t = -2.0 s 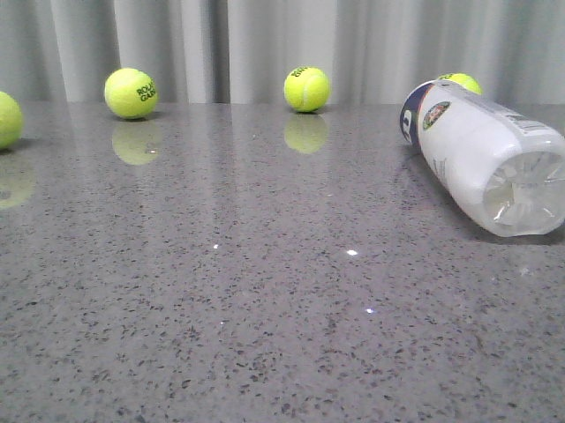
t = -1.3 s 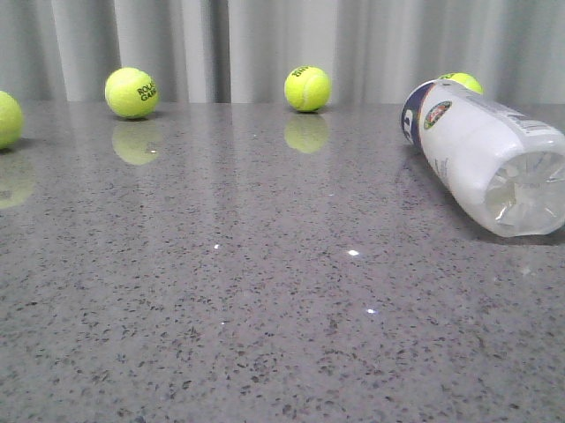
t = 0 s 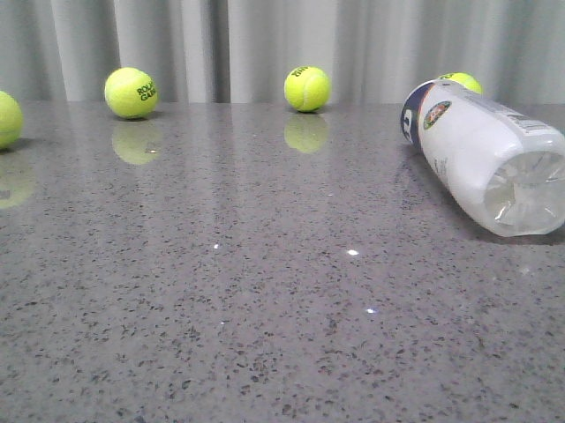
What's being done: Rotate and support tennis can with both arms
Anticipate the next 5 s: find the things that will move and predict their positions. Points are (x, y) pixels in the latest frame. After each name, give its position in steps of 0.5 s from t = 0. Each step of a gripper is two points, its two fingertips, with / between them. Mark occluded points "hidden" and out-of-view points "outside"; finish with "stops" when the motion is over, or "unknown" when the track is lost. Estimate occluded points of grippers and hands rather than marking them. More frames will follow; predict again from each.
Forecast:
white and blue tennis ball can: (481, 154) (481, 154) (481, 154) (481, 154) (480, 154) (414, 111) (348, 68) (308, 111) (307, 125) (308, 134) (306, 135)
robot's right gripper: outside outside (492, 61)/outside (454, 101)/(524, 111) (433, 131)/(497, 139) (437, 110)/(495, 118) outside (292, 120)/(289, 85) (294, 137)/(290, 101) (296, 145)/(291, 110) (295, 148)/(291, 108)

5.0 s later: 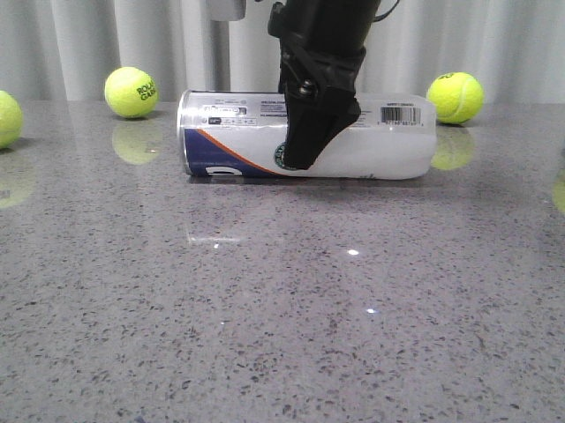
robot's right gripper: (295, 148)/(291, 108) (295, 134)/(291, 93) (296, 126)/(292, 85) (299, 108)/(295, 66) (300, 104)/(296, 62) (299, 36)/(322, 2) outside outside outside outside outside

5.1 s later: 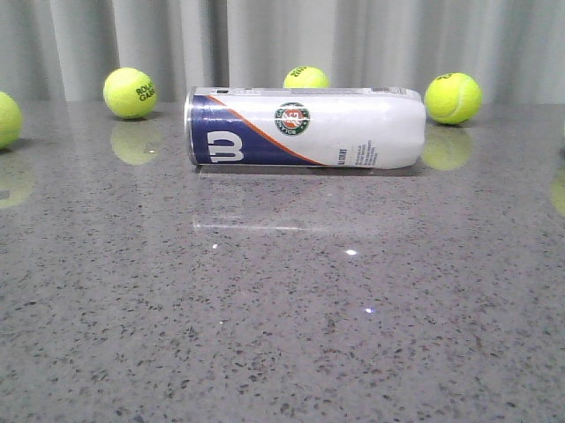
white and blue tennis ball can: (305, 128) (305, 127) (305, 127) (305, 127) (305, 127) (305, 127) (305, 126) (305, 125) (305, 124) (306, 125) (288, 102)
robot's left gripper: outside outside outside outside outside outside outside outside (32, 91)/(75, 43) (114, 104)/(143, 54) (188, 137)/(216, 90)

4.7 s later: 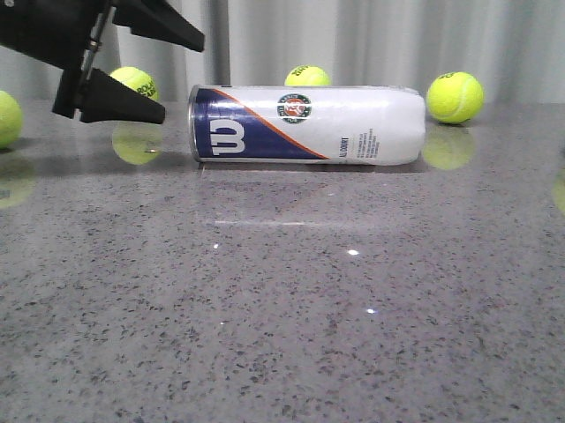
white and blue tennis ball can: (306, 125) (276, 87) (246, 49) (216, 11) (97, 51) (2, 87) (5, 99) (9, 85) (12, 75) stops
robot's left gripper: (140, 122)/(168, 74) (197, 128)/(215, 96) (211, 73)/(212, 70) outside outside outside outside outside outside outside outside

